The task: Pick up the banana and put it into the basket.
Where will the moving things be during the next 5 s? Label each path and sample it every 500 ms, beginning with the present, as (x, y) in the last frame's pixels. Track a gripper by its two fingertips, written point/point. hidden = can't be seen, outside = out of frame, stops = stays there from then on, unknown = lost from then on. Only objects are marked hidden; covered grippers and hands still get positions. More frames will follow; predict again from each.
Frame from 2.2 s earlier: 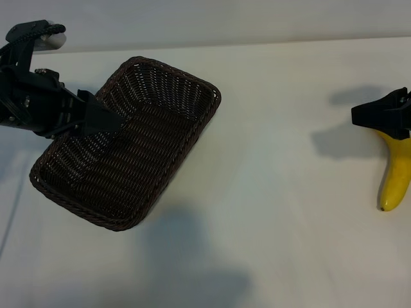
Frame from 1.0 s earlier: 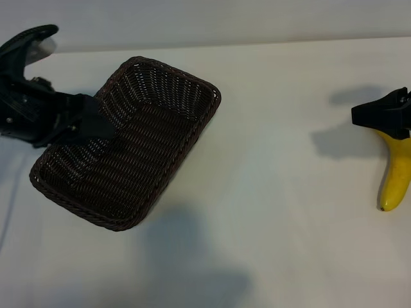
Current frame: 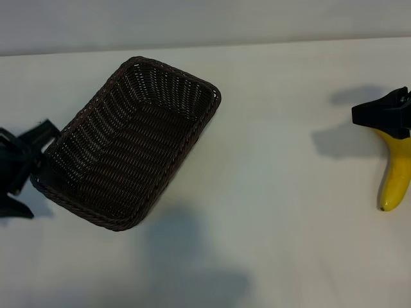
dark brown wicker basket: (127, 144) (127, 144) (127, 144) (127, 144) (127, 143) (130, 141) (141, 122) (156, 95) (176, 77) (197, 90) (211, 119)
robot's left gripper: (27, 211)/(55, 187) (46, 220)/(69, 194) (50, 210)/(70, 184) (68, 212)/(87, 187) (75, 215)/(92, 192) (81, 205)/(87, 197) (83, 195)/(89, 188) (80, 131)/(88, 125) (82, 102)/(91, 99) (127, 98)/(135, 97) (136, 117)/(144, 116)

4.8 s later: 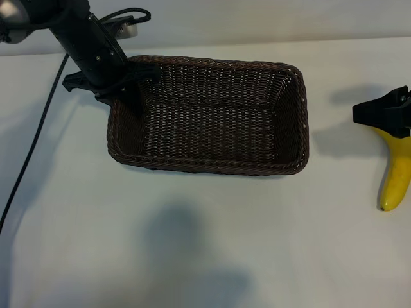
dark brown wicker basket: (209, 116) (215, 126) (217, 129) stops
robot's left gripper: (133, 112)/(140, 111) (141, 124)/(148, 123) (144, 129)/(152, 128) (133, 121)/(158, 117) (112, 93)/(140, 92) (43, 69)/(75, 74) outside/(26, 57) outside outside outside outside

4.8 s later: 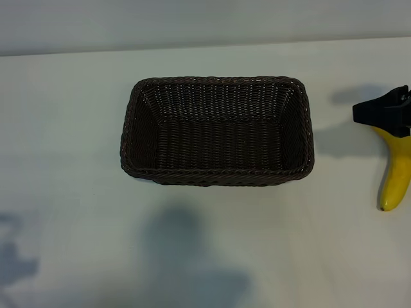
yellow banana: (395, 158) (395, 158) (395, 158) (395, 158) (395, 158) (395, 158) (395, 158) (398, 160) (405, 134) (410, 107) (371, 92)
robot's right gripper: (358, 113)/(382, 108) (358, 112)/(383, 107) (359, 110)/(384, 107) (391, 106)/outside outside (399, 141)/outside (391, 156)/outside (390, 164)/outside (394, 159)/outside outside (374, 92)/(398, 90)

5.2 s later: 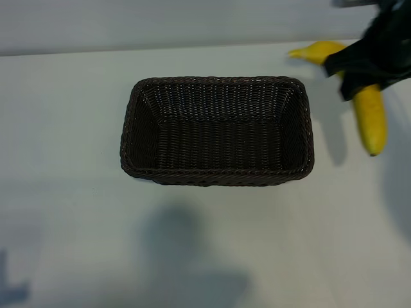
yellow banana: (353, 87) (275, 97) (233, 102) (222, 111) (220, 118) (222, 125) (220, 131) (216, 138) stops
robot's right gripper: (347, 94)/(370, 90) (269, 104)/(289, 95) (233, 109)/(237, 88) (222, 121)/(224, 100) (219, 125)/(223, 105) (215, 127)/(224, 97) (223, 107)/(238, 82) (289, 64)/(318, 55) (374, 54)/(407, 53) (404, 51)/outside outside

